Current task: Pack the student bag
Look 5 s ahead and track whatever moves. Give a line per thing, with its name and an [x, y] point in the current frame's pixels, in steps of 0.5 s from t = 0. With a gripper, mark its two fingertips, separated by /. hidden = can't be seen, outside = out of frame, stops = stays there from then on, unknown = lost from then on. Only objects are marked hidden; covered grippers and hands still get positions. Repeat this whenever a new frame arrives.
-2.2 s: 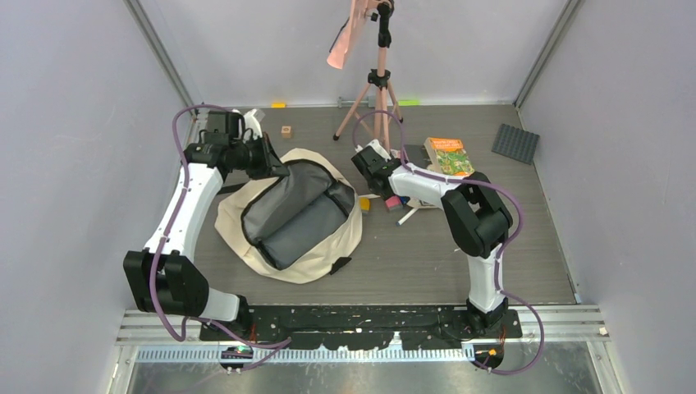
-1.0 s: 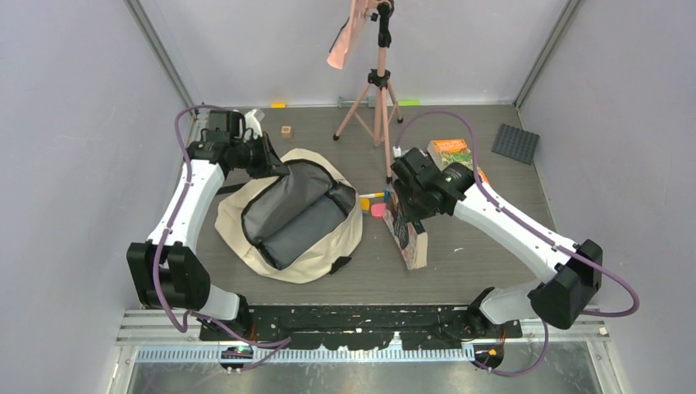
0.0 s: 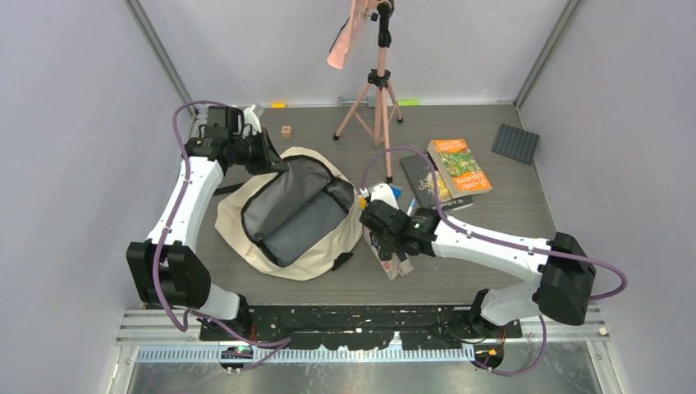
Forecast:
beige backpack: [289, 214] [290, 206] [291, 197] stops
navy and pink floral book: [387, 246] [379, 215] [370, 183] [335, 188] [322, 188] [306, 184] [307, 188] [307, 188] [307, 181] [305, 180] [302, 190]
robot's left gripper: [287, 168]/[287, 167] [287, 163]/[288, 163] [293, 144]/[294, 144] [298, 145]/[298, 144] [297, 149]/[298, 148] [297, 147]/[297, 147] [296, 148]/[297, 148] [296, 152]/[297, 151] stops
robot's right gripper: [386, 240]/[395, 235] [391, 239]/[398, 235] [371, 188]/[380, 187] [335, 190]/[343, 191] [320, 192]/[326, 195] [298, 181]/[304, 185] [302, 191]/[317, 197] [312, 194]/[317, 196] [306, 185]/[310, 190] [292, 186]/[297, 190] [298, 197]/[315, 199]

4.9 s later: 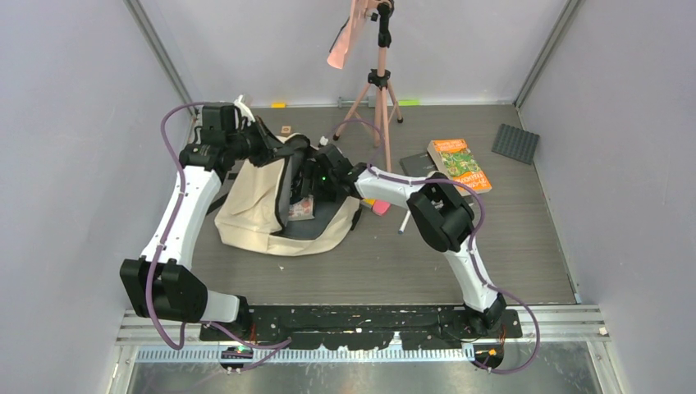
orange and green book: [459, 167] [459, 167] [459, 167] [460, 167] [461, 167] [463, 165] [467, 164] [466, 166] [464, 166] [448, 177] [432, 200]
robot's right gripper: [296, 196]/[313, 199] [322, 171]/[345, 160] [414, 175]/[443, 165] [427, 173]/[451, 161] [428, 163]/[447, 149] [436, 163]/[450, 150] [445, 160]/[446, 159] [450, 152]/[453, 150] [454, 137]/[458, 136] [442, 150]/[447, 150] [422, 176]/[426, 176]

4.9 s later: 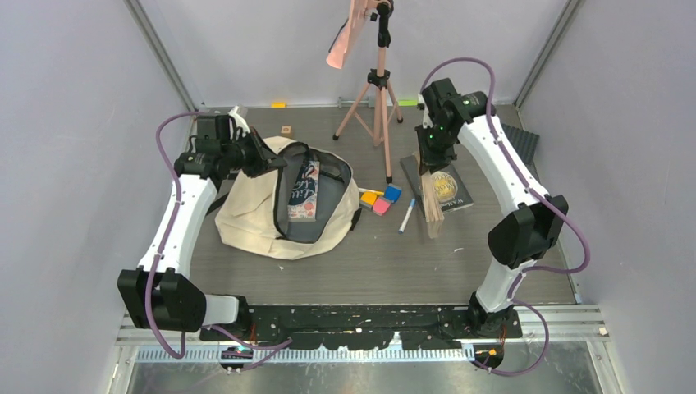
orange and green book: [432, 200] [437, 194] [442, 189] [447, 186] [452, 190] [448, 181] [394, 172] [336, 184] [310, 194] [309, 198] [305, 200]
robot's right gripper: [424, 173]/[428, 172] [420, 179]/[424, 178] [443, 163]/[447, 163] [447, 161]/[454, 162] [444, 181]/[458, 180] [450, 171]/[458, 172] [390, 166]/[397, 169] [327, 182]/[333, 184] [304, 188]/[310, 190] [307, 191]/[322, 195] [304, 195]/[315, 199]

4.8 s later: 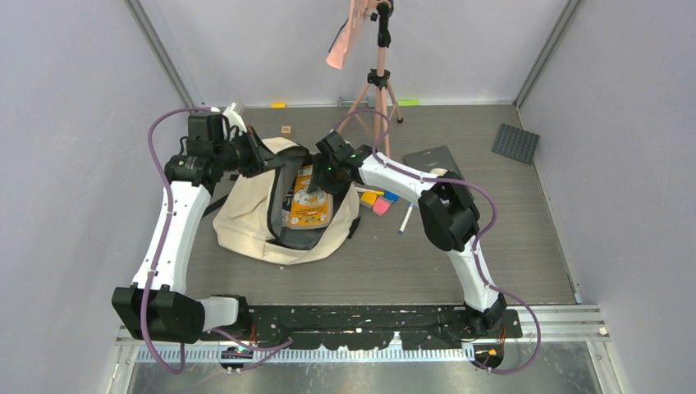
orange and green book: [310, 199] [296, 202] stops
robot's right gripper: [309, 193]/[325, 197] [286, 195]/[302, 199] [302, 198]/[322, 200] [290, 199]/[310, 203] [301, 198]/[328, 196] [299, 202]/[316, 201] [288, 202]/[302, 201] [301, 200]/[326, 193] [398, 163]/[429, 158] [414, 194]/[440, 184] [417, 191]/[437, 181]

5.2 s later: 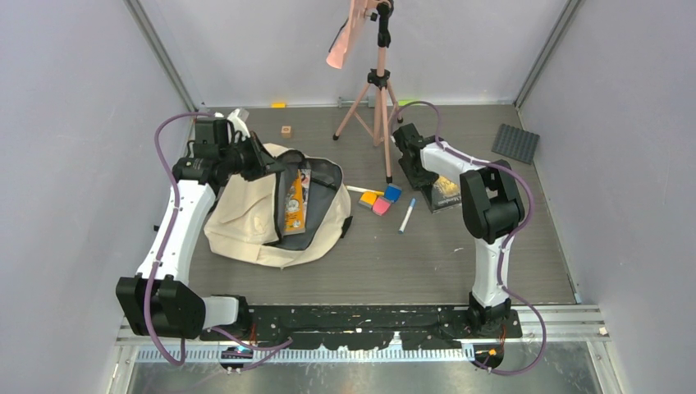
black book with gold emblem: [443, 178] [446, 177] [446, 177] [446, 177] [449, 181] [458, 194] [462, 200] [461, 200] [457, 203] [440, 216] [414, 233]
white marker with blue cap: [407, 216] [407, 216] [407, 216] [407, 216] [407, 216] [407, 216] [406, 216] [406, 217] [405, 217] [399, 218] [375, 227]
robot's left gripper: [283, 167]/[283, 167] [282, 170]/[282, 170] [273, 184]/[293, 176] [274, 172]/[296, 165] [274, 174]/[295, 165] [276, 177]/[297, 169] [277, 183]/[298, 175] [272, 189]/[295, 182] [269, 195]/[292, 188] [270, 195]/[293, 187] [287, 191]/[309, 182]
robot's right gripper: [423, 188]/[432, 184] [428, 189]/[428, 189] [433, 162]/[460, 160] [434, 147]/[459, 150] [432, 148]/[453, 152] [435, 173]/[455, 181] [436, 188]/[462, 199] [482, 177]/[508, 192] [485, 186]/[506, 203] [463, 196]/[480, 211] [441, 208]/[462, 224]

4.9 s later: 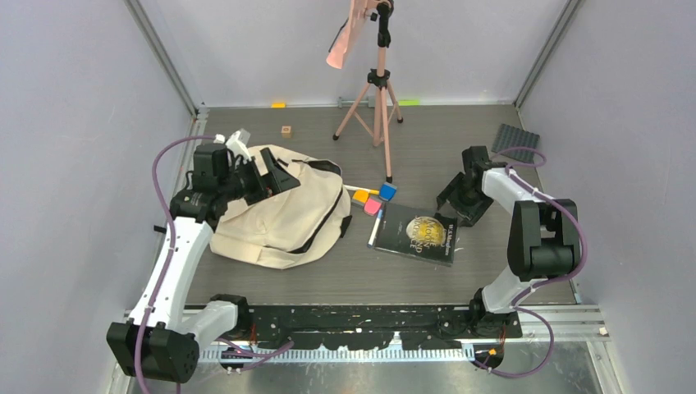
black book with gold emblem: [414, 233] [414, 233] [414, 233] [415, 242] [424, 245] [425, 246] [425, 246] [425, 247] [423, 245] [416, 245] [409, 247]
robot's left gripper: [278, 191]/[299, 181] [337, 208]/[359, 197] [365, 240]/[385, 221] [374, 255]/[393, 234] [383, 251]/[403, 232] [378, 237]/[403, 225] [385, 243]/[402, 233] [387, 241]/[392, 239] [386, 241]/[390, 239] [384, 242]/[388, 240] [388, 235]/[390, 235]
robot's right gripper: [441, 209]/[459, 225] [431, 189]/[457, 198] [413, 200]/[434, 208] [413, 214]/[434, 224] [418, 233]/[439, 248] [435, 204]/[459, 219] [421, 208]/[438, 221] [416, 212]/[431, 221] [419, 209]/[433, 216] [412, 213]/[425, 216] [410, 238]/[416, 239]

